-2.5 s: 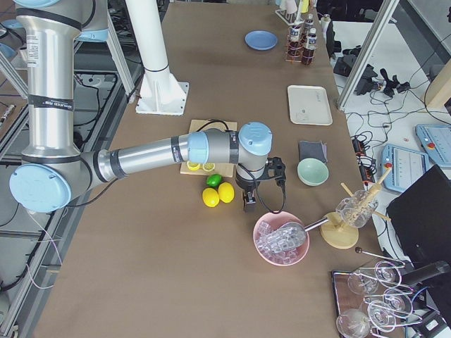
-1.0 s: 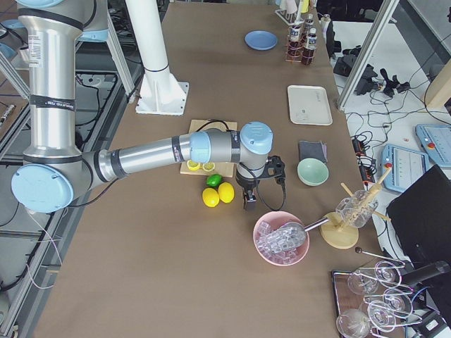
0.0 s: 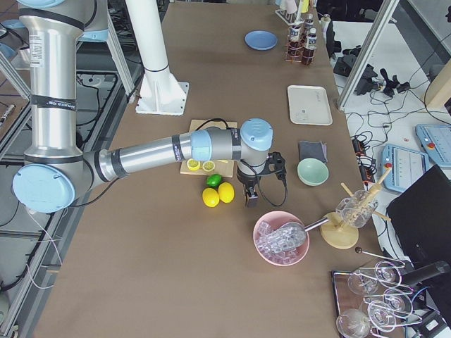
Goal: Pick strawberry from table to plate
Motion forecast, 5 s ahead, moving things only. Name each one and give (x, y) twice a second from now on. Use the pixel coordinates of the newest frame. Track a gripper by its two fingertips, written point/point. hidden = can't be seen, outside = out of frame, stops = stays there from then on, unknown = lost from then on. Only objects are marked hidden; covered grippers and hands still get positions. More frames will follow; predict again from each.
blue plate: (261, 40) (261, 40) (261, 40) (261, 40) (261, 40) (261, 40) (261, 41) (263, 39) (258, 51) (250, 73) (242, 94)
robot's left gripper: outside outside (249, 2)/(247, 8) (255, 18)/(254, 23) (258, 29)/(256, 34) (260, 31)/(259, 36) (261, 35)/(260, 35) (262, 31)/(262, 31) (255, 47)/(255, 47) (244, 74)/(244, 75) (235, 86)/(235, 86)
robot's right gripper: (243, 182)/(248, 204) (243, 181)/(249, 203) (244, 180)/(250, 202) (243, 178)/(250, 200) (243, 178)/(249, 201) (243, 178)/(249, 200) (244, 177)/(250, 199) (244, 175)/(251, 197) (244, 174)/(251, 196) (246, 174)/(254, 195) (254, 157)/(260, 177)

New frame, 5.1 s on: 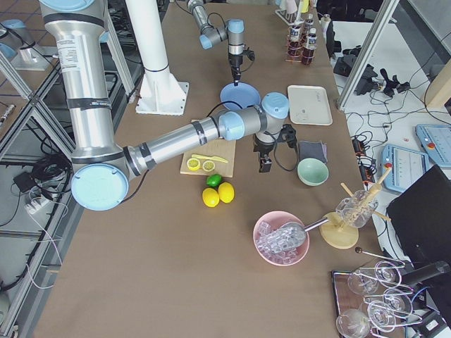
small red strawberry: hidden hidden (266, 154) hidden hidden hidden (268, 125) hidden hidden hidden hidden
robot's left gripper: (235, 86)/(235, 86) (235, 88)/(235, 88) (233, 83)/(236, 88) (233, 81)/(237, 87) (233, 81)/(237, 87) (236, 79)/(239, 84) (243, 64)/(246, 68) (254, 45)/(254, 49) (257, 36)/(258, 41) (257, 31)/(257, 36) (256, 31)/(257, 35)
robot's right gripper: (255, 153)/(261, 172) (261, 142)/(265, 158) (262, 140)/(266, 155) (262, 146)/(266, 158) (264, 148)/(267, 158) (266, 149)/(267, 154) (269, 126)/(270, 131) (253, 100)/(253, 105) (239, 94)/(239, 98) (238, 96)/(238, 100) (240, 99)/(240, 103)

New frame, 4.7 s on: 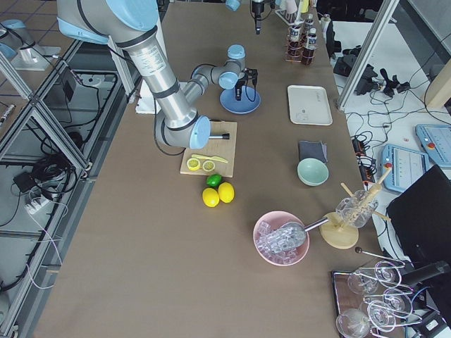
robot's left gripper: (256, 31)/(257, 35) (256, 31)/(257, 35) (258, 28)/(259, 33) (262, 11)/(264, 15) outside outside outside stops
robot's right gripper: (239, 97)/(239, 101) (241, 100)/(241, 104) (250, 96)/(250, 108) (262, 115)/(266, 130) (268, 155)/(276, 173) (271, 198)/(281, 220) (264, 217)/(273, 241) (260, 217)/(268, 242) (259, 217)/(268, 242) (261, 215)/(270, 240) (261, 213)/(269, 238)

